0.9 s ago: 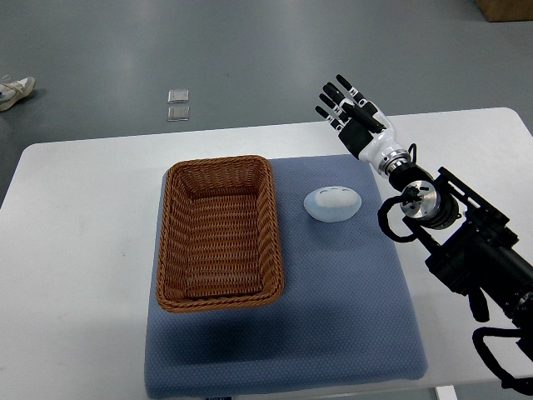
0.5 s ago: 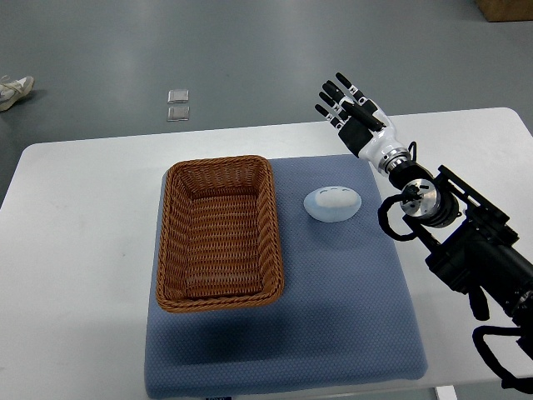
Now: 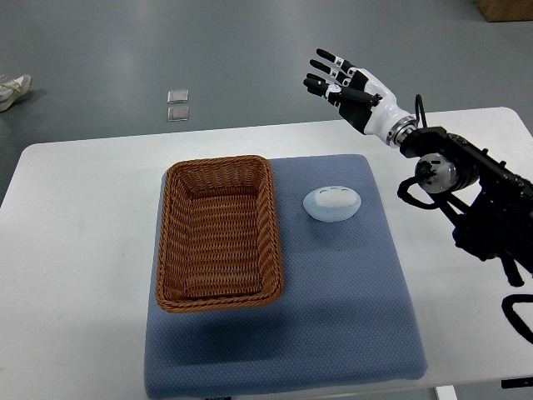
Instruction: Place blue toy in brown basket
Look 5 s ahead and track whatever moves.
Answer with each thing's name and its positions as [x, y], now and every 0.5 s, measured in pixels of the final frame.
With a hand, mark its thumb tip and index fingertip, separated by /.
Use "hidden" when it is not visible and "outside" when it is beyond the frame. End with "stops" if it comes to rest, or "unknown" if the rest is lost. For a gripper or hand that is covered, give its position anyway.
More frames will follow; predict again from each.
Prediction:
light blue oval plush toy: [332, 204] [332, 204] [332, 204] [332, 204] [335, 208] [334, 176] [294, 174] [231, 204] [227, 218] [232, 233] [228, 232]
black and white robot hand: [332, 96]/[319, 52] [315, 164]/[290, 125] [322, 197]/[295, 161] [338, 216]/[312, 181] [340, 220]/[324, 190] [336, 184]/[327, 157] [295, 180]/[286, 153] [231, 212]/[221, 184] [228, 227]/[218, 198] [236, 243]/[225, 214] [220, 232]/[203, 196]

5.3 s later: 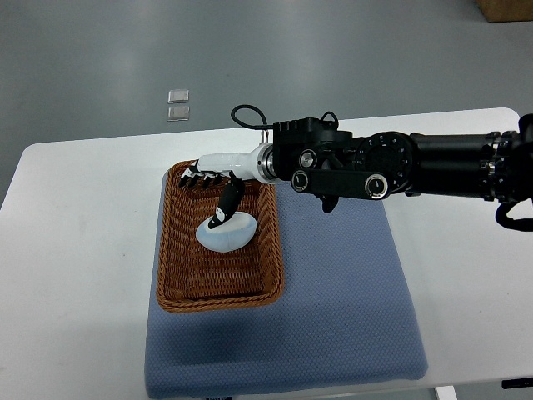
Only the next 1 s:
black and white robot hand: [212, 225]/[190, 185] [295, 160]/[282, 124] [361, 108]/[356, 75]

